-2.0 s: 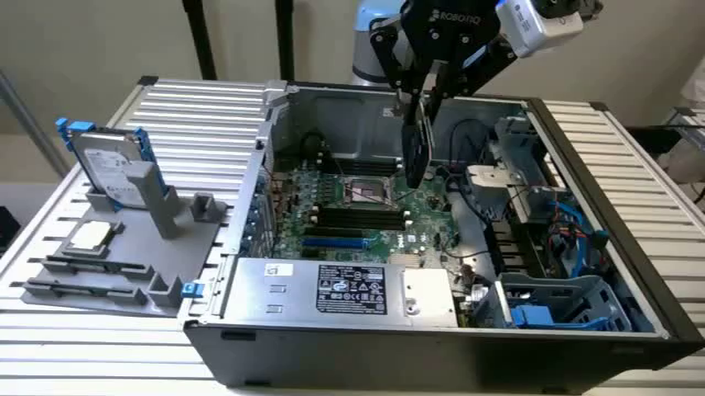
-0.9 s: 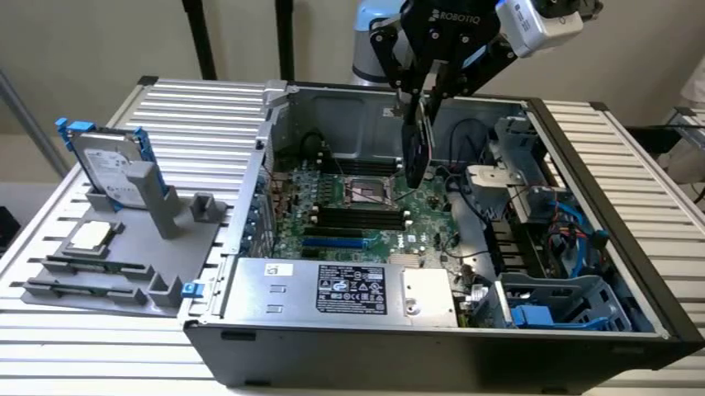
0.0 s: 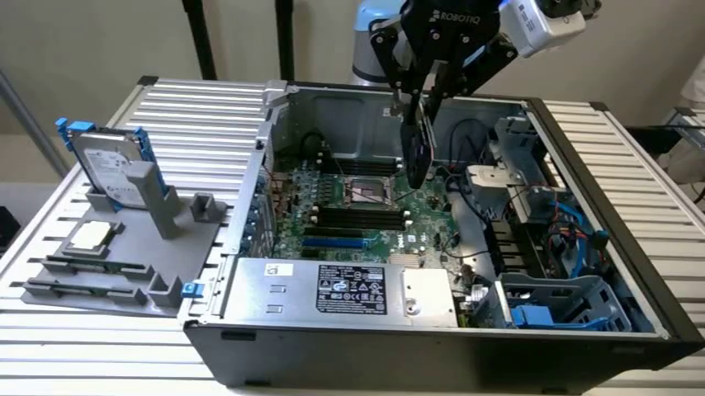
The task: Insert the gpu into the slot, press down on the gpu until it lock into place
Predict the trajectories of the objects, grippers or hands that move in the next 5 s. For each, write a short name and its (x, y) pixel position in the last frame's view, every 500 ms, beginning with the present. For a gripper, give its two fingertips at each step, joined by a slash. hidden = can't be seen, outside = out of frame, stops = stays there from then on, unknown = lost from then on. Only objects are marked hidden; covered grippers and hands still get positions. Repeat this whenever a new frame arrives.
graphics card: (416, 142) (415, 141) (414, 140) (413, 138) (411, 137) (409, 135) (407, 133) (406, 131) (404, 130) stops

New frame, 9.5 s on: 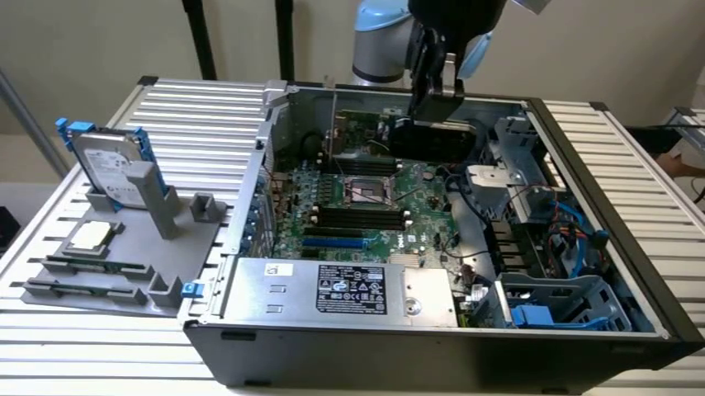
graphics card: (400, 136) (389, 141) (379, 146) (374, 150) (370, 153) (366, 154) (364, 156) (362, 160) (361, 166) (359, 172) (357, 179)
gripper: (412, 124)/(413, 133) (402, 127)/(403, 136) (388, 131)/(389, 141) (385, 137)/(385, 147) (381, 140)/(382, 150) (377, 141)/(377, 151) (373, 143)/(373, 153) (372, 147)/(373, 157) (371, 153)/(372, 163) (370, 160)/(371, 170) (369, 168)/(369, 178)

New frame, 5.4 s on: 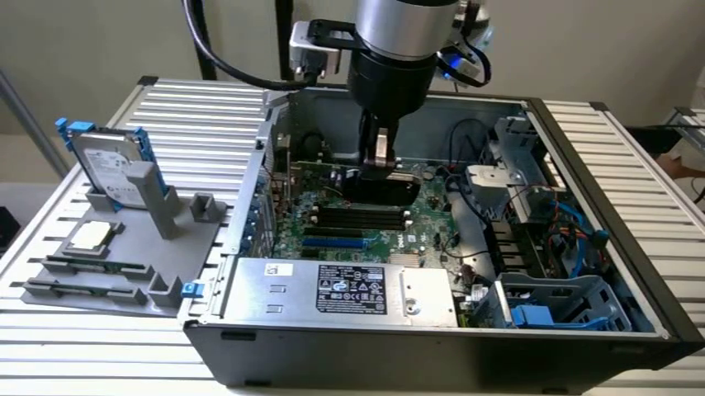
graphics card: (354, 184) (350, 188) (348, 194) (347, 200) (345, 205) (344, 208) (342, 211) (340, 215) (338, 217) stops
gripper: (364, 172)/(364, 182) (360, 178)/(360, 188) (359, 183)/(359, 193) (357, 189)/(357, 199) (356, 194)/(356, 204) (354, 198)/(354, 208) (352, 202)/(352, 212) (350, 206)/(350, 215) (348, 208)/(348, 218) stops

